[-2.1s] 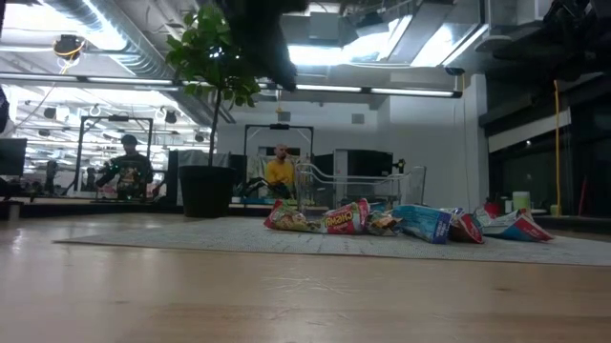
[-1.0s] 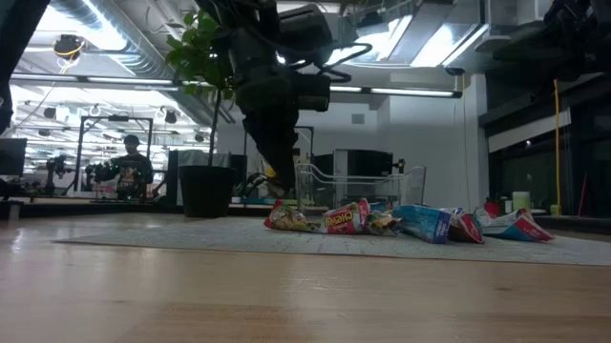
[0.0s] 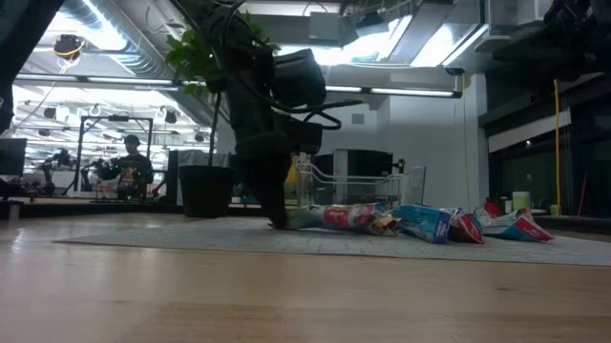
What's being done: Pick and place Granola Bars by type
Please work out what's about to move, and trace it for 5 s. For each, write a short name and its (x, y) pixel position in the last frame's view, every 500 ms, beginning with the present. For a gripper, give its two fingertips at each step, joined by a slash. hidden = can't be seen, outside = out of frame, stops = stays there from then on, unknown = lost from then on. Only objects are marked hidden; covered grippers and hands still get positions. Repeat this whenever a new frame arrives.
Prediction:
red Chewy granola bar: (328, 216) (332, 217) (342, 191) (366, 94) hidden hidden hidden hidden hidden hidden hidden
robot's left gripper: (280, 234)/(280, 234) (286, 229)/(287, 229) (283, 212)/(284, 211) (334, 119)/(334, 117) (335, 30)/(336, 28) (345, 11)/(346, 8) stops
robot's right gripper: (496, 58)/(489, 75) (496, 59)/(489, 76) (496, 59)/(489, 76) (495, 48)/(488, 67) (496, 26)/(488, 47) outside/(475, 22) outside outside outside outside outside

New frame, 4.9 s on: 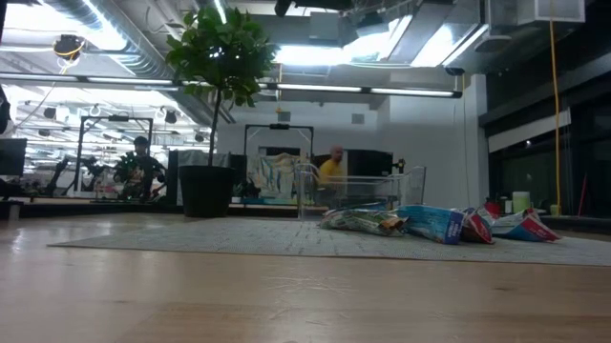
robot's left gripper: (347, 6)/(349, 4) (347, 7)/(349, 5) (347, 7)/(349, 5) (347, 7)/(349, 5) (347, 8)/(348, 6) outside outside outside (298, 8)/outside (293, 14)/(298, 6) (294, 13)/(297, 5)
robot's right gripper: outside outside outside/(380, 9) outside/(379, 13) outside outside outside outside outside outside outside

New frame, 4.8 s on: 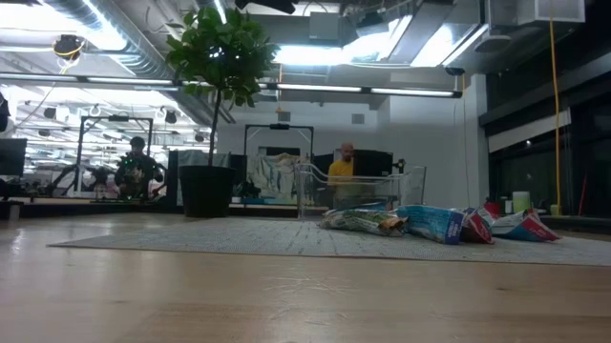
green and white granola bar: (364, 222) (364, 222) (364, 222) (364, 222) (364, 222) (364, 222) (364, 222) (364, 222) (365, 222) (362, 222) (370, 165)
robot's left gripper: (295, 12)/(298, 3) (290, 33)/(293, 25) (290, 42)/(293, 34) (300, 38)/(302, 28) (327, 90)/(327, 82) (340, 146)/(340, 141) (339, 157)/(343, 152) (354, 195)/(358, 194) (356, 215)/(357, 216) (354, 226)/(356, 227) (354, 220)/(355, 219)
robot's right gripper: outside outside outside outside (531, 37)/(517, 56) (479, 52)/(472, 63) (467, 73)/(459, 81) (461, 76)/(453, 85) stops

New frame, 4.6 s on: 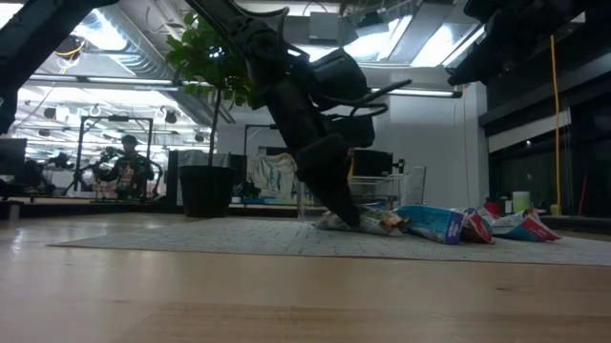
green and white granola bar: (362, 222) (372, 151) (382, 80) (389, 22) (389, 20) (391, 17) (391, 15) (392, 13) (392, 11) (392, 22) (389, 37)
robot's left gripper: (354, 226)/(356, 227) (357, 209)/(358, 208) (392, 88)/(393, 86) (383, 34)/(385, 32) (386, 29)/(388, 27) (386, 30)/(387, 28) (392, 20)/(394, 19) (397, 14)/(398, 12) (397, 13)/(399, 11) (392, 21)/(400, 7) outside
robot's right gripper: (459, 73)/(452, 83) (459, 73)/(452, 84) (460, 72)/(453, 82) (439, 23)/(432, 34) outside/(413, 14) outside outside outside outside outside (405, 5)/(405, 8)

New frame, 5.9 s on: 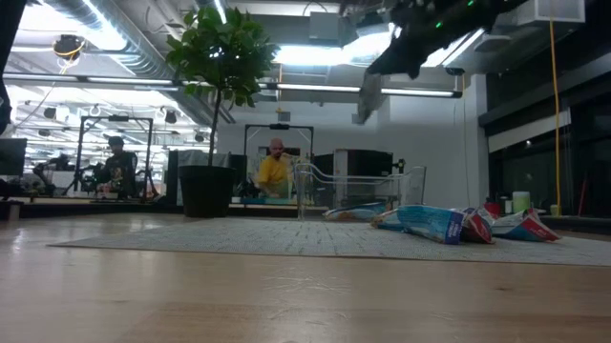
green and white granola bar: (369, 94) (375, 130) (380, 165) (384, 186) (375, 194) (357, 209) stops
robot's left gripper: outside outside outside outside outside outside outside (354, 4)/outside (365, 106)/(369, 96) (407, 168)/(393, 175) (438, 177)/(424, 190)
robot's right gripper: (370, 72)/(371, 73) (362, 130)/(363, 131) (371, 163)/(372, 163) (373, 167)/(374, 167) (372, 166)/(374, 167) (371, 159)/(375, 161) (376, 95)/(379, 98) (415, 43)/(416, 50) (463, 20)/(459, 31) stops

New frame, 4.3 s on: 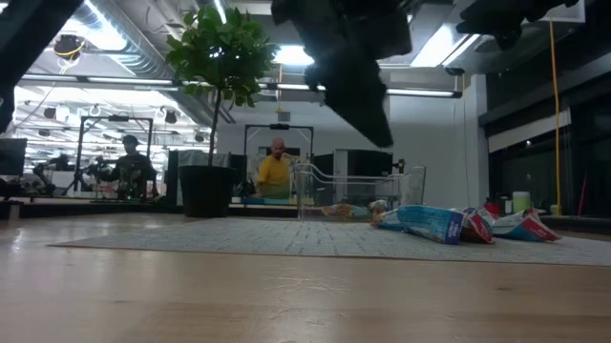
blue granola bar: (430, 224) (430, 224) (430, 224) (432, 224) (429, 214) (433, 206) (458, 207) stops
robot's left gripper: (390, 145)/(383, 146) (439, 167)/(425, 180) (434, 193)/(418, 206) (425, 208)/(417, 214) (421, 211)/(421, 211) (432, 174)/(432, 174) (431, 155)/(431, 155) (427, 164)/(422, 168) (431, 180)/(425, 187) (432, 187)/(427, 192) (435, 214)/(431, 219)
robot's right gripper: (464, 17)/(460, 29) (462, 22)/(458, 33) (462, 22)/(458, 33) (463, 23)/(459, 34) (463, 23)/(459, 34) (464, 26)/(460, 36) (464, 26)/(460, 36) (464, 27)/(461, 37) (465, 29)/(461, 39) stops

